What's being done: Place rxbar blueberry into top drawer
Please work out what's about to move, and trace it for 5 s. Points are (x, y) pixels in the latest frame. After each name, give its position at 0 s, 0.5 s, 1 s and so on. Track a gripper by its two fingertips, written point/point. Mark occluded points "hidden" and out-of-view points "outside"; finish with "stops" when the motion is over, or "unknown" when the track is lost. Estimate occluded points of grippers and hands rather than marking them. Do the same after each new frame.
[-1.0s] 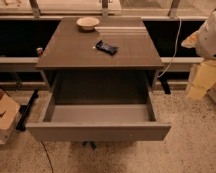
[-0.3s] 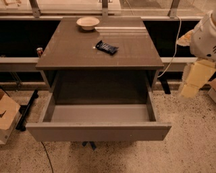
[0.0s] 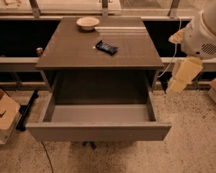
robot gripper: (170, 95)/(169, 86) (155, 84)/(155, 75) (143, 71)/(144, 63) (139, 69)/(140, 61) (127, 64)/(128, 57) (116, 60)/(117, 53) (108, 56)/(110, 49) (103, 55)/(106, 47) (99, 55)/(102, 47) (100, 53)/(103, 46) (101, 53)/(103, 47)

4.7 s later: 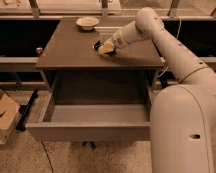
dark blue rxbar snack bar: (105, 48) (105, 49) (104, 50) (109, 50) (123, 46) (125, 65) (122, 87) (109, 95) (101, 100) (96, 102) (95, 104)
robot gripper: (100, 53)/(103, 46) (101, 53)/(103, 47) (102, 52)/(103, 47) (108, 51)/(108, 46) (124, 48)/(122, 42) (126, 66)/(125, 61) (122, 88)/(121, 82) (111, 95)/(110, 90) (102, 100)/(101, 95) (96, 102)/(96, 98) (95, 104)/(95, 99)

